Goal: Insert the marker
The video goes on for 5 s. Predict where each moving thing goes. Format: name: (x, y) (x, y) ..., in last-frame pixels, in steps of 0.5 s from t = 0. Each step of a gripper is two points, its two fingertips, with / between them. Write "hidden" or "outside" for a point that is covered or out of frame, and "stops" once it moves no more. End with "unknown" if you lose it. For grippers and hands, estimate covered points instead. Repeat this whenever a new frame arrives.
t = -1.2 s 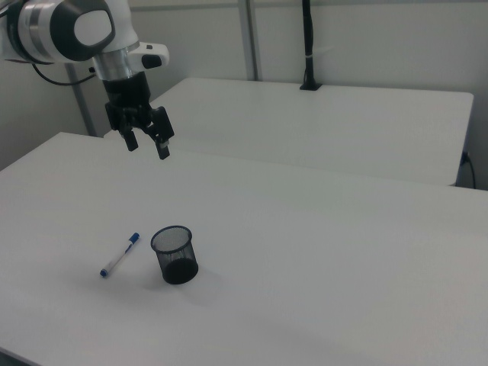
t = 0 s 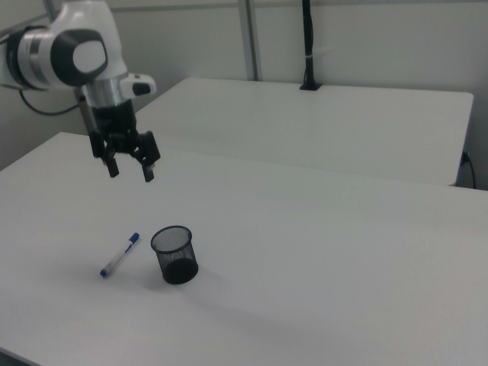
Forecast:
blue and white marker: (120, 255) (120, 255) (120, 255) (120, 255) (120, 255) (122, 253) (133, 229) (152, 193) (173, 209) (181, 222) (179, 232)
gripper: (150, 180)/(118, 177) (145, 211)/(114, 209) (147, 227)/(119, 224) (145, 240)/(127, 238) (142, 243)/(127, 241) (137, 244)/(131, 242) (140, 235)/(136, 234) (168, 176)/(163, 174) (197, 191)/(193, 189) (198, 209)/(193, 207) (202, 209)/(184, 202)

